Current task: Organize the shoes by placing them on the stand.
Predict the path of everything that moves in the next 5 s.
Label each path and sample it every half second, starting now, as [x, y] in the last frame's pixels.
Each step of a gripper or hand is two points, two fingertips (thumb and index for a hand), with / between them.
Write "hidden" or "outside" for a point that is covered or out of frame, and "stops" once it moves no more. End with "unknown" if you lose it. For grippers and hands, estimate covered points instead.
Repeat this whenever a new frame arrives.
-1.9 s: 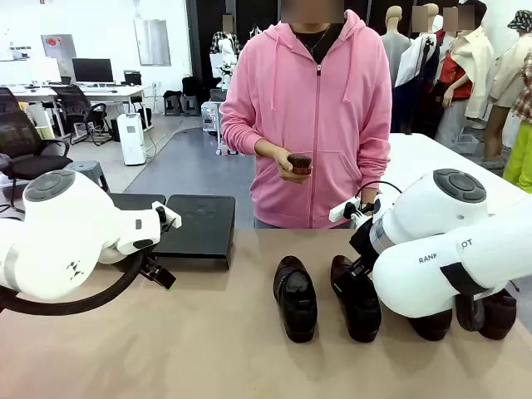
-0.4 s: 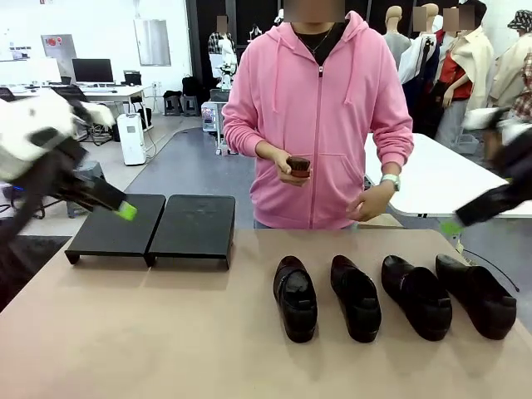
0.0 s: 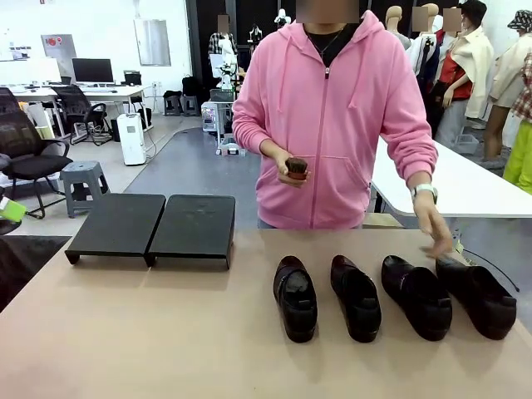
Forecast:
black leather loafer: [418, 298] [418, 298] [391, 233] [361, 214] [332, 195] [319, 185] [318, 181] [319, 186] [334, 188] [381, 241] [419, 290]
brown wooden shoe brush: [297, 169] [301, 170] [305, 169] [296, 165] [288, 161] [290, 159] [298, 158] [279, 145] [279, 150] [285, 155] [290, 160]
hand on the left: [286, 173]/[308, 174] [289, 174]/[313, 175] [295, 172]/[317, 174] [287, 166]/[306, 172] [278, 159]/[296, 171] [280, 155]/[296, 164] [288, 154]/[304, 153] [271, 143]/[288, 154] [273, 150]/[289, 159] [278, 155]/[295, 165] [283, 159]/[299, 170]
hand on the right: [427, 232]/[435, 254] [435, 289]/[452, 304] [407, 218]/[426, 241] [376, 199]/[391, 223] [346, 180]/[357, 206] [333, 171]/[342, 196] [332, 168]/[340, 193] [334, 172]/[343, 198] [349, 172]/[361, 197] [400, 229]/[412, 253] [442, 282]/[455, 302]
robot's left gripper: [23, 214]/outside [47, 212]/[11, 207] stops
robot's right gripper: outside outside outside [477, 222]/[446, 231] [449, 209]/[417, 218] outside [498, 218]/[461, 222] [470, 216]/[436, 217] outside outside/[501, 201] outside

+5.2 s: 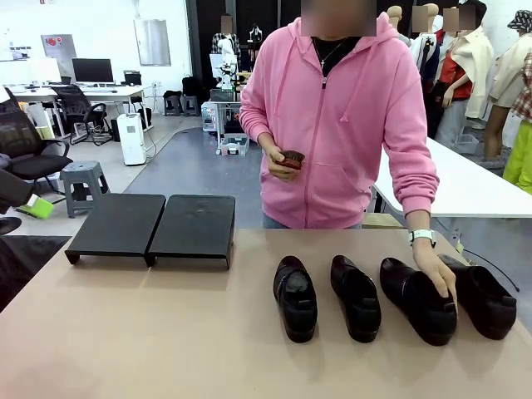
black leather shoe with strap: [296, 299] [296, 299] [296, 299] [296, 299] [296, 299] [296, 299] [296, 299] [297, 299] [298, 299] [299, 307] [257, 317]
brown wooden shoe brush: [291, 160] [284, 177] [275, 189] [267, 190] [269, 187] [272, 182] [276, 178] [284, 173] [293, 168] [297, 163] [297, 163]
hand on the left: [283, 159]/[299, 170] [277, 177]/[292, 188] [269, 189]/[283, 198] [263, 192]/[278, 199] [264, 188]/[280, 196] [268, 184]/[284, 192] [271, 180]/[288, 188] [280, 173]/[294, 182] [288, 167]/[300, 177] [293, 163]/[304, 173] [292, 163]/[306, 173]
hand on the right: [445, 296]/[456, 312] [393, 242]/[395, 256] [353, 212]/[345, 221] [342, 213]/[338, 223] [343, 212]/[339, 223] [346, 212]/[343, 223] [349, 211]/[346, 223] [402, 212]/[407, 222] [455, 212]/[468, 222] [494, 244]/[508, 253] [498, 275]/[512, 283]
robot's right gripper: outside outside [388, 218]/[348, 227] [348, 251]/[307, 261] [357, 274]/[313, 276] [331, 291]/[290, 290] [333, 303]/[295, 302] [323, 308]/[302, 307] [311, 307]/[310, 307] [323, 318]/[321, 318] [323, 332]/[321, 332]

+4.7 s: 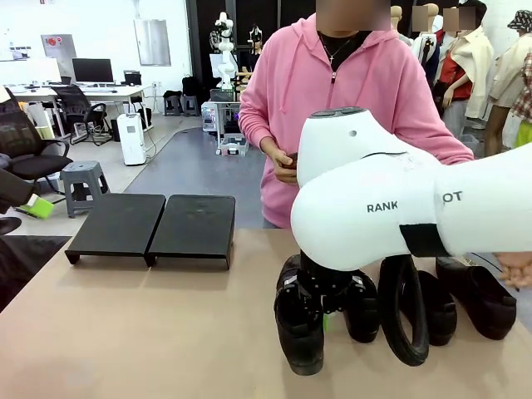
black leather shoe with strap: [299, 316] [229, 318] [178, 332] [164, 341] stops
black leather loafer: [479, 296] [479, 296] [479, 296] [480, 295] [477, 278] [455, 243] [377, 195] hidden [318, 176] [321, 175] [327, 174]
brown wooden shoe brush: [296, 161] [298, 164] [297, 165] [295, 165] [293, 164] hidden hidden hidden [274, 155] [283, 150] [299, 149]
hand on the left: [292, 162]/[304, 172] [292, 164]/[307, 173] [290, 165]/[306, 175] [287, 165]/[304, 176] [285, 164]/[302, 175] [280, 159]/[297, 169] [270, 156]/[289, 166] [267, 156]/[284, 165] [268, 156]/[284, 165] [280, 147]/[292, 158] [301, 138]/[312, 148]
hand on the right: [500, 275]/[511, 284] [497, 275]/[513, 282] [493, 280]/[512, 291] [493, 283]/[514, 298] [502, 273]/[518, 289] [476, 237]/[494, 257] [392, 180]/[404, 203] [343, 163]/[352, 189] [332, 161]/[340, 193] [334, 161]/[342, 194] [341, 159]/[348, 192]
robot's right gripper: [321, 327]/[319, 327] [295, 337]/[293, 337] [177, 342]/[175, 342] [175, 355]/[174, 355] [182, 349]/[166, 347] [254, 307]/[216, 301] [266, 323]/[217, 325] [263, 325]/[214, 333] [394, 314]/[341, 301] [528, 319]/[484, 275] [518, 316]/[480, 270]

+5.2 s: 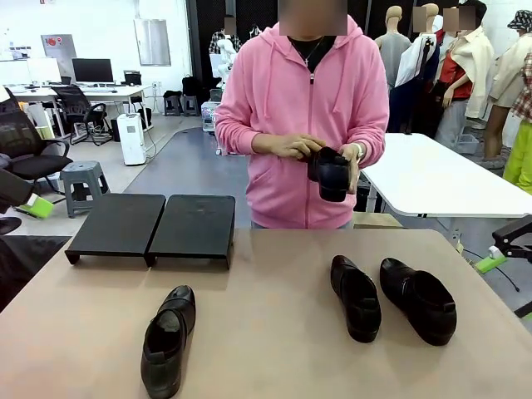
black leather shoe with strap: [167, 342] [167, 342] [167, 342] [167, 342] [167, 342] [167, 342] [167, 342] [167, 342] [167, 342] [137, 320] [26, 287]
black leather loafer: [329, 174] [349, 175] [355, 174] [350, 172] [345, 171] [344, 169] [343, 168] [344, 167] [344, 166] [344, 164] [337, 163]
brown wooden shoe brush: [306, 152] [327, 154] [332, 153] [328, 152] [321, 151] [321, 148] [320, 148] [321, 146] stops
hand on the left: [311, 140]/[325, 145] [330, 141]/[344, 147] [329, 139]/[343, 146] [328, 136]/[341, 141] [319, 136]/[331, 142] [319, 134]/[331, 139] [320, 134]/[333, 139] [320, 132]/[333, 137] [321, 132]/[334, 137] [320, 131]/[333, 136] [317, 130]/[331, 135]
hand on the right: [345, 158]/[352, 192] [366, 159]/[372, 195] [371, 157]/[380, 193] [367, 154]/[374, 190] [363, 153]/[371, 190] [361, 150]/[369, 188] [360, 149]/[369, 186] [361, 149]/[370, 185] [360, 148]/[369, 185] [360, 145]/[370, 180] [354, 147]/[362, 182]
robot's left gripper: [47, 210]/[10, 205] [47, 210]/[10, 205] [64, 213]/[28, 205] [157, 276]/[113, 264] [181, 304]/[136, 300] [204, 321]/[162, 319] [211, 346]/[169, 345] [202, 337]/[176, 337] [190, 341]/[186, 341] [155, 317]/[152, 317] [28, 276]/[25, 276]

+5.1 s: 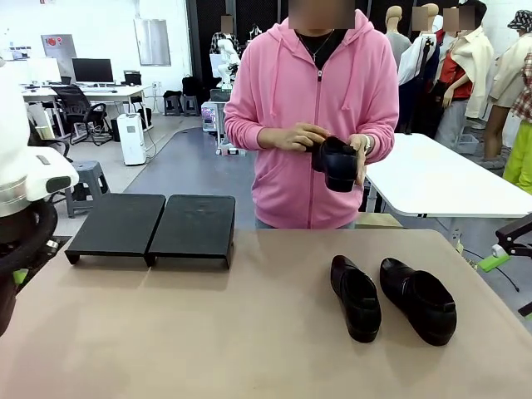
black leather shoe with strap: [4, 281] [15, 288] [56, 245] [96, 203] [93, 206] [101, 217] stops
black leather loafer: [336, 163] [336, 161] [335, 160] [333, 160] [331, 157] [327, 156] [322, 154] [317, 152] stops
brown wooden shoe brush: [318, 143] [313, 142] [313, 142] [312, 141] [310, 140] [303, 138] [299, 138] [295, 136] [291, 135] [286, 133] [274, 124]
hand on the left: [317, 130]/[330, 135] [313, 128]/[326, 132] [312, 128]/[325, 132] [311, 128]/[324, 132] [307, 126]/[319, 129] [299, 125]/[312, 128] [295, 125]/[309, 128] [288, 123]/[301, 126] [285, 121]/[297, 125] [279, 122]/[292, 127] [264, 125]/[282, 136]
hand on the right: [352, 148]/[360, 182] [353, 145]/[361, 180] [352, 144]/[359, 179] [350, 143]/[357, 178] [347, 140]/[354, 175] [343, 140]/[350, 175] [337, 138]/[345, 173] [332, 136]/[339, 170] stops
robot's left gripper: [21, 276]/[18, 276] [33, 281]/[30, 280] [73, 215]/[71, 214] [106, 207]/[104, 207] [101, 207]/[99, 206] [110, 214]/[102, 213] [114, 200]/[89, 197] [135, 212]/[101, 215] [100, 209]/[72, 229] [101, 242]/[87, 270] [94, 236]/[79, 264]

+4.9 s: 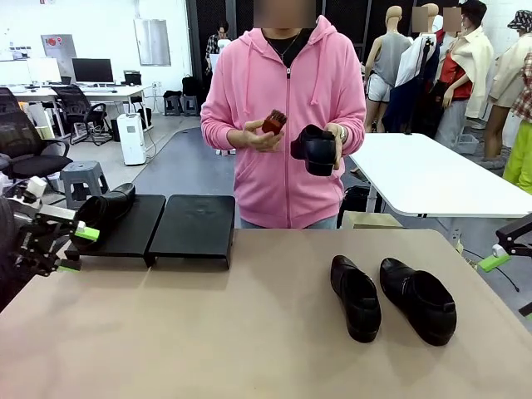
black leather loafer: [316, 150] [317, 152] [320, 157] [341, 163] [387, 192] [443, 252] [478, 296] [479, 301] stops
brown wooden shoe brush: [274, 122] [272, 132] [278, 143] [281, 141] [289, 139] [291, 142] [292, 145] [279, 175] [256, 224] hidden hidden
hand on the left: [263, 123]/[282, 135] [264, 135]/[284, 142] [274, 147]/[294, 151] [278, 144]/[297, 146] [285, 140]/[303, 143] [286, 144]/[304, 148] [287, 147]/[305, 152] [274, 177]/[289, 187] [244, 226]/[251, 235] [241, 230]/[246, 240] [237, 231]/[242, 241]
hand on the right: [329, 134]/[338, 168] [330, 136]/[339, 170] [335, 141]/[343, 175] [357, 146]/[364, 181] [407, 175]/[416, 204] [469, 244]/[480, 258] [506, 295]/[517, 296] [491, 263]/[512, 273] [330, 222]/[336, 228] [339, 229]/[343, 238] [337, 228]/[341, 238]
robot's right gripper: [523, 316]/[483, 270] [523, 316]/[483, 270] [523, 316]/[483, 270] [523, 316]/[483, 270] [469, 296]/[420, 269] outside outside outside outside [464, 273]/[412, 247] [376, 278]/[335, 260]

